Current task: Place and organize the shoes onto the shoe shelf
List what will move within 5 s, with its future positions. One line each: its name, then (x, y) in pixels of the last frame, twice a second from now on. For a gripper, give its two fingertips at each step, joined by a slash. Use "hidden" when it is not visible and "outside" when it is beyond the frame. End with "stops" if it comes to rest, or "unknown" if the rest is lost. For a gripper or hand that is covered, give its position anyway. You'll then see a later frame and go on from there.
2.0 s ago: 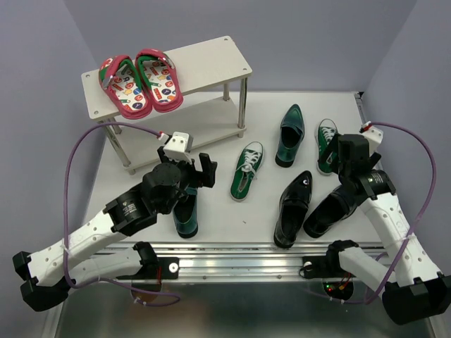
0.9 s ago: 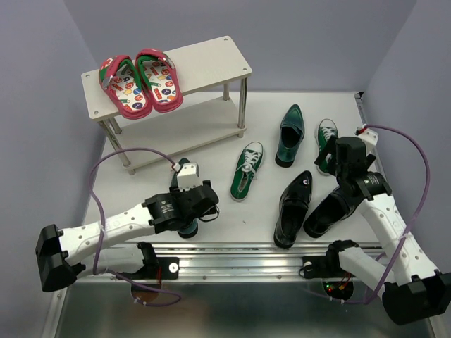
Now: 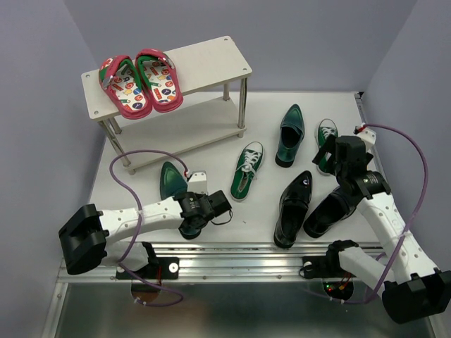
dark green loafer: (180, 201) (183, 194) (175, 170) (161, 147) (157, 145) (152, 141) (146, 134) (147, 132) (152, 135) stops
robot's left gripper: (196, 211)/(197, 211) (200, 202)/(201, 202) (199, 188)/(200, 188) (179, 160)/(180, 160) (173, 159)/(175, 159) (167, 151)/(168, 151) (161, 147)/(162, 147) (160, 144)/(161, 144) (155, 139)/(166, 140) (152, 141)/(165, 143) (154, 150)/(169, 151)

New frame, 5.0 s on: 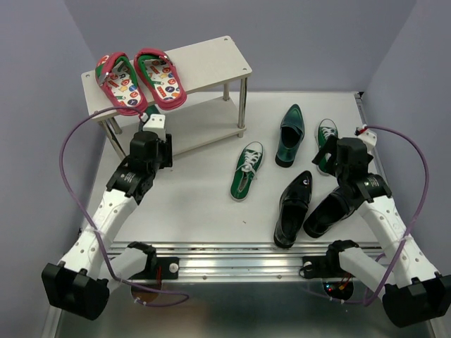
dark green loafer: (290, 136) (290, 136) (288, 137) (282, 139) (288, 145) (265, 165) (224, 182) (209, 188) (202, 196) stops
robot's left gripper: (154, 150)/(169, 151) (181, 167)/(196, 169) (192, 163)/(210, 165) (183, 154)/(203, 155) (184, 142)/(202, 142) (179, 135)/(198, 132) (168, 136)/(187, 130) (169, 142)/(188, 137) (176, 154)/(194, 150) (190, 186)/(205, 180) (193, 213)/(210, 203)
robot's right gripper: (320, 153)/(343, 165) (308, 154)/(331, 165) (288, 142)/(307, 153) (298, 150)/(298, 150) (316, 155)/(316, 155) (289, 176)/(289, 176) (245, 192)/(245, 192) (230, 194)/(230, 194) (210, 194)/(229, 195) (256, 167)/(281, 173) (280, 167)/(306, 175)

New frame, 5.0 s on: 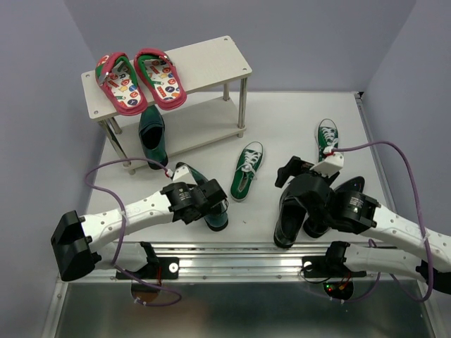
dark green loafer: (202, 196) (209, 195) (211, 189) (203, 162) (185, 133) (181, 126) (183, 128) (182, 138) (180, 134) stops
pink patterned sandal: (161, 79) (161, 79) (161, 79) (161, 79) (160, 77) (157, 69) stops
robot's left gripper: (193, 213)/(210, 203) (205, 213)/(205, 213) (202, 205)/(203, 205) (193, 178)/(193, 178) (180, 151)/(181, 151) (175, 142)/(175, 141) (176, 144)/(176, 144) (176, 155)/(176, 155) (176, 152)/(176, 151) (177, 151)/(177, 151) (171, 149)/(182, 139)

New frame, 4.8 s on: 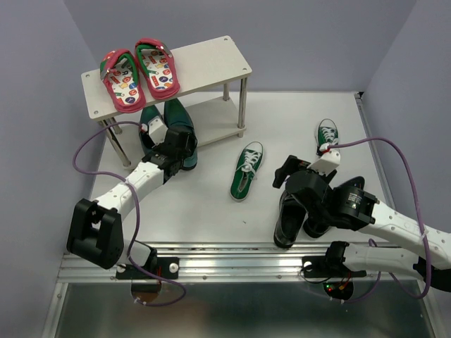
dark green loafer: (153, 137) (153, 137) (153, 137) (153, 137) (153, 137) (153, 137) (153, 137) (152, 137) (150, 138) (147, 138) (143, 139)
dark green loafer: (181, 133) (181, 134) (180, 134) (180, 134) (180, 134) (180, 134) (179, 134) (177, 134) (174, 135) (170, 135) (167, 136)
robot's left gripper: (175, 151)/(178, 149) (170, 147)/(182, 138) (184, 158)/(196, 153) (191, 160)/(213, 156) (175, 161)/(199, 155) (172, 153)/(196, 146) (176, 150)/(190, 146) (175, 148)/(185, 144) (170, 146)/(178, 142) (165, 145)/(173, 140) (159, 146)/(168, 140)

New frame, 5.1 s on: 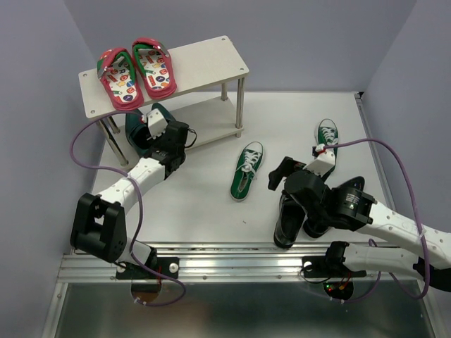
green sneaker with white laces: (247, 171) (247, 171) (247, 171) (247, 171) (247, 171) (243, 171) (223, 173) (206, 146) (203, 135) (195, 120) (193, 121)
robot's left gripper: (160, 146)/(168, 141) (154, 152)/(170, 142) (151, 154)/(173, 143) (165, 162)/(190, 154) (172, 155)/(198, 149) (171, 145)/(198, 142) (168, 138)/(196, 137) (163, 134)/(192, 132) (145, 130)/(174, 127) (142, 132)/(171, 129) (142, 133)/(170, 129)
robot's right gripper: (271, 171)/(296, 179) (270, 172)/(295, 179) (268, 174)/(293, 181) (261, 180)/(286, 185) (246, 176)/(267, 183) (242, 185)/(246, 187) (237, 183)/(237, 183) (222, 157)/(222, 157) (216, 143)/(216, 143) (205, 129)/(205, 129) (198, 128)/(212, 131)

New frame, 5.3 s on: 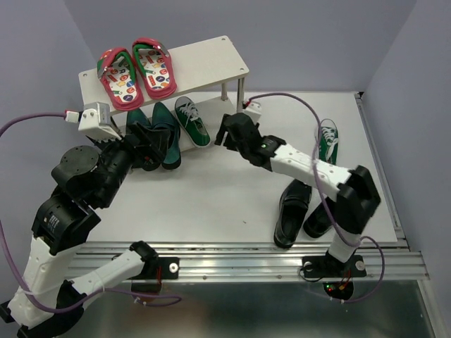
green sneaker with white laces: (327, 146) (327, 146) (327, 146) (327, 146) (327, 146) (327, 147) (323, 151) (305, 160) (245, 186) (240, 201) (240, 201)
robot's right gripper: (218, 133)/(237, 137) (315, 136)/(335, 151) (326, 159)/(343, 169) (326, 163)/(331, 166) (326, 156)/(336, 160) (326, 158)/(331, 160) (329, 153)/(329, 153) (298, 153)/(298, 153) (237, 186)/(237, 186) (233, 205)/(251, 202) (226, 211)/(247, 210)

